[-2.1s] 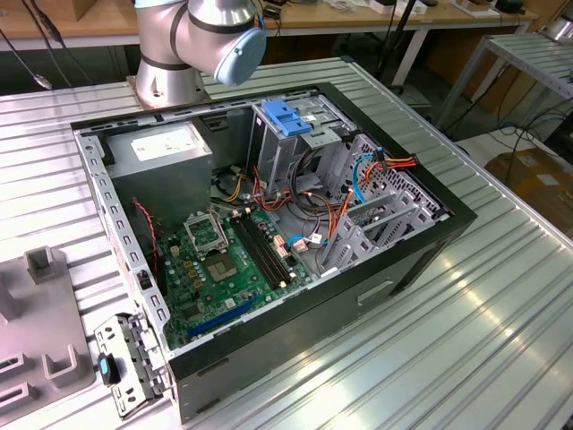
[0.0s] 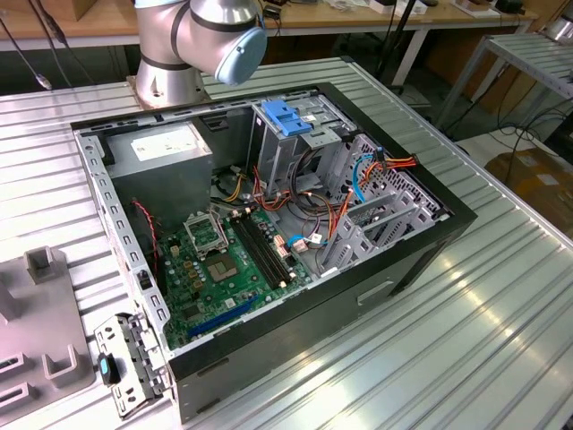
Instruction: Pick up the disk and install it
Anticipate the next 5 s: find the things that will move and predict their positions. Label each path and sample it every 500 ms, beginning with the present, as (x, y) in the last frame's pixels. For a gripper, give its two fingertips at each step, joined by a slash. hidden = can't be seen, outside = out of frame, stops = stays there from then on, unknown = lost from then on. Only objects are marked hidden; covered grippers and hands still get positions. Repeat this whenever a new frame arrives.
hard disk in blue caddy: hidden hidden hidden hidden (3, 139) (7, 128) (12, 116) (14, 106) (17, 99) (20, 92) (23, 88)

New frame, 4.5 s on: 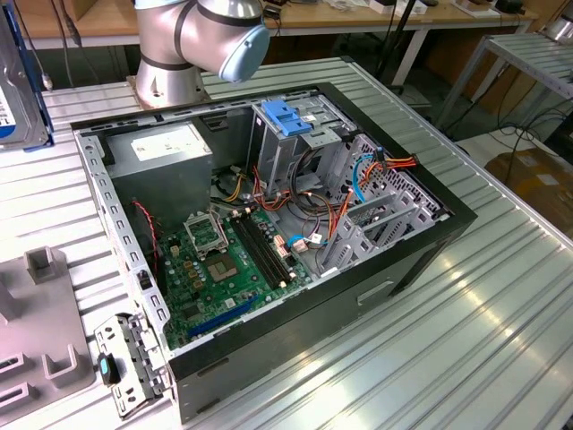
hard disk in blue caddy: (20, 92) (23, 88) (26, 84) (28, 80) (33, 78) (39, 77) (45, 76) (51, 75) (58, 74) (64, 74) (71, 74)
gripper: outside outside outside outside outside outside outside outside (4, 34)/(7, 49) (12, 35)/(15, 50) (24, 34)/(28, 49)

